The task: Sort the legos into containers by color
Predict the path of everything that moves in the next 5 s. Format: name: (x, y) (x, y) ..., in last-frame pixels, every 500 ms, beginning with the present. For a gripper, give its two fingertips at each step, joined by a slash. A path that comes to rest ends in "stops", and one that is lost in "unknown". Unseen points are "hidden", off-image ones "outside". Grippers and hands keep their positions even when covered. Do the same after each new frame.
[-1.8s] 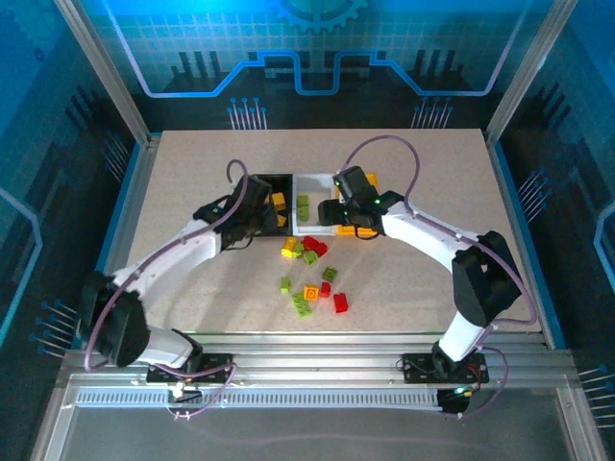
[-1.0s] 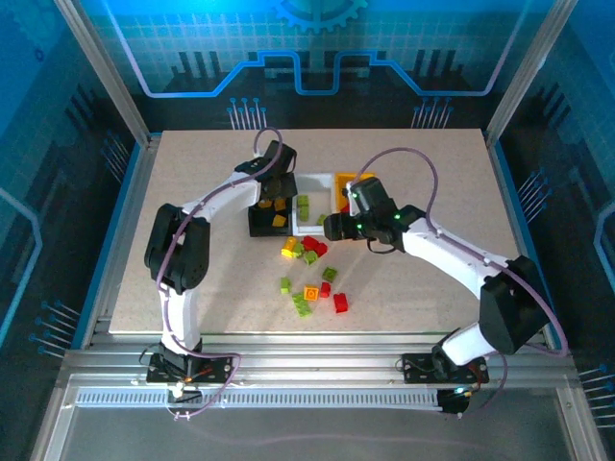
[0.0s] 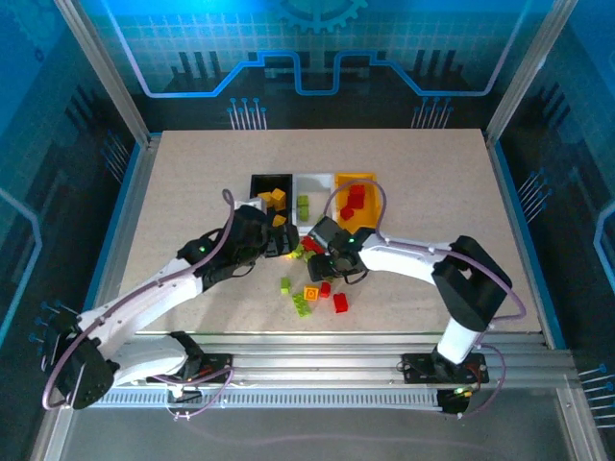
green square lego brick: (330, 275) hidden hidden hidden hidden hidden (314, 204) stops
robot's left gripper: (259, 238)/(292, 233) (250, 245)/(283, 239) (246, 248)/(279, 243) (239, 267)/(272, 260) (242, 270)/(274, 264) (260, 290)/(286, 290) (274, 286)/(295, 288) (280, 283)/(288, 284) (300, 208)/(308, 207) (306, 193)/(320, 192) (304, 191)/(337, 191)
robot's right gripper: (318, 271)/(342, 266) (330, 275)/(345, 273) (335, 262)/(345, 260) (308, 203)/(319, 202) (303, 200)/(324, 197) (323, 225)/(345, 222) (334, 238)/(356, 236) (337, 236)/(359, 234) (342, 236)/(364, 234) (345, 241)/(369, 239) (342, 246)/(367, 244)

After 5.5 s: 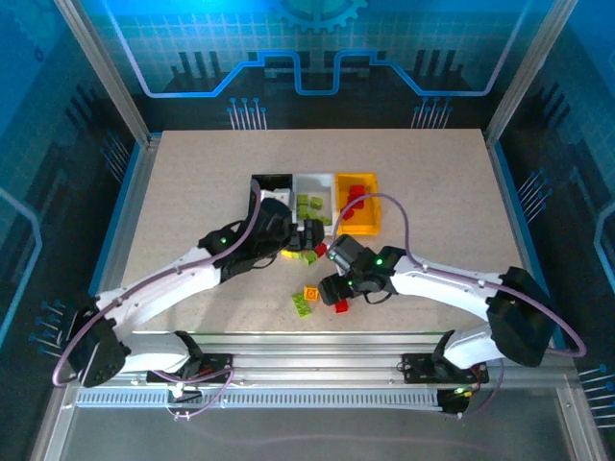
red square lego brick: (340, 303) hidden hidden (362, 207) (364, 216) (364, 216) (364, 216) hidden (366, 216) stops
small red lego brick: hidden (326, 291) (326, 291) (326, 291) (326, 291) (326, 291) (326, 291) hidden (355, 211) (354, 215) (354, 218)
robot's left gripper: (285, 227)/(318, 227) (258, 253)/(291, 249) (251, 259)/(285, 255) (251, 266)/(284, 263) (258, 274)/(290, 272) (257, 271)/(290, 269) (256, 272)/(289, 270) (256, 272)/(289, 270) (257, 275)/(290, 273) (260, 268)/(293, 267) (289, 259)/(318, 267)
robot's right gripper: (327, 292)/(351, 283) (336, 304)/(347, 299) (354, 238)/(364, 237) (351, 197)/(365, 197) (342, 198)/(368, 198) (320, 279)/(344, 268) (320, 288)/(337, 281) (330, 281)/(337, 278) (350, 200)/(360, 199) (345, 191)/(368, 190) (353, 223)/(377, 222)

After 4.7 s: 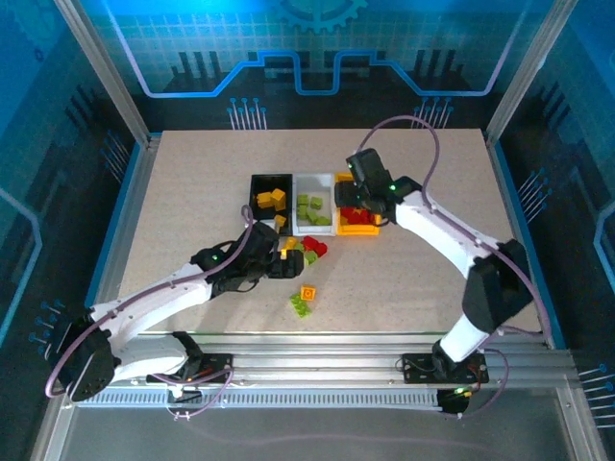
yellow square lego brick: (307, 293) hidden hidden hidden hidden hidden (267, 211) stops
robot's left gripper: (264, 260)/(297, 260) (296, 275)/(321, 285) (296, 282)/(316, 293) (302, 287)/(314, 293) (281, 238)/(293, 239) (260, 200)/(275, 198) (253, 186)/(287, 178) (234, 228)/(268, 220) (216, 232)/(250, 222) (215, 232)/(249, 221) (220, 239)/(253, 228)
robot's right gripper: (343, 194)/(367, 192) (359, 231)/(384, 230) (365, 225)/(390, 225) (367, 223)/(393, 224) (368, 223)/(393, 224) (367, 227)/(392, 229) (356, 230)/(382, 230) (292, 290)/(314, 275) (294, 309)/(310, 293) (297, 305)/(304, 298) (322, 255)/(330, 251)

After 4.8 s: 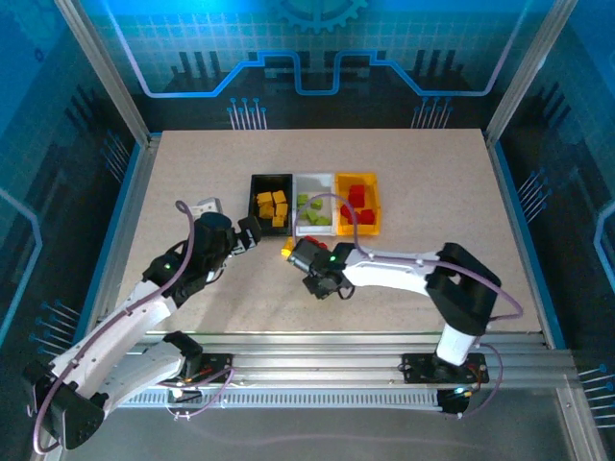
yellow lego brick: (289, 248) (289, 248) (289, 248) (289, 248) (288, 248) (282, 255) (267, 271) hidden hidden (271, 204) (271, 203)
robot's left gripper: (216, 234)/(250, 223) (233, 247)/(265, 238) (247, 255)/(278, 248) (273, 255)/(298, 252) (272, 243)/(291, 239) (262, 254)/(277, 252) (252, 258)/(277, 255) (255, 266)/(266, 266) (264, 200)/(274, 198) (259, 192)/(278, 187) (257, 199)/(289, 189)
robot's right gripper: (319, 285)/(326, 280) (310, 199)/(319, 196) (304, 193)/(325, 188) (313, 211)/(337, 206) (327, 221)/(351, 218) (330, 219)/(355, 216) (330, 218)/(355, 215) (331, 217)/(356, 214) (333, 220)/(358, 218) (327, 235)/(352, 233) (310, 253)/(332, 254)

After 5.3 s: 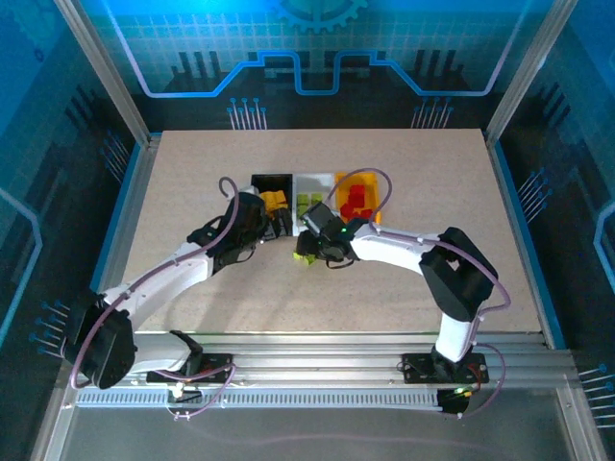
green square lego brick: (310, 256) (314, 260) (326, 267) hidden (321, 201) (322, 199) (324, 198) (324, 198) (324, 198) hidden hidden
small green lego brick: (299, 252) (299, 252) (299, 252) (299, 252) (299, 252) hidden hidden hidden hidden (312, 204) hidden
robot's left gripper: (253, 226)/(284, 217) (250, 235)/(281, 225) (252, 237)/(283, 228) (256, 249)/(287, 243) (263, 259)/(293, 255) (281, 257)/(306, 259) (288, 250)/(303, 253) (293, 261)/(300, 263) (307, 198)/(314, 198) (304, 193)/(319, 193) (299, 190)/(331, 189)
robot's right gripper: (305, 246)/(325, 250) (311, 254)/(323, 257) (329, 263)/(335, 264) (326, 213)/(331, 213) (314, 196)/(330, 194) (327, 203)/(347, 202) (333, 213)/(353, 213) (339, 223)/(359, 224) (345, 235)/(365, 236) (346, 239)/(367, 240) (337, 242)/(361, 243)

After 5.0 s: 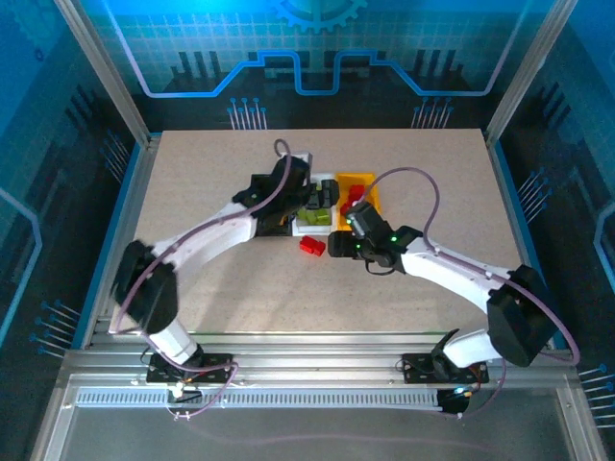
small red lego brick: (319, 249) (319, 249) (319, 249) (335, 255) hidden hidden (355, 200) (355, 202) hidden hidden hidden
robot's left gripper: (299, 190)/(332, 189) (261, 252)/(292, 250) (252, 257)/(282, 252) (251, 256)/(281, 252) (250, 257)/(281, 252) (250, 260)/(281, 255) (248, 261)/(279, 256) stops
robot's right gripper: (335, 243)/(359, 244) (314, 245)/(338, 248) (318, 246)/(339, 249) (329, 248)/(353, 250) (334, 252)/(344, 253) (350, 216)/(357, 216) (354, 187)/(363, 187) (347, 186)/(371, 186) (307, 227)/(333, 219) (299, 257)/(323, 247) (296, 254)/(318, 243)

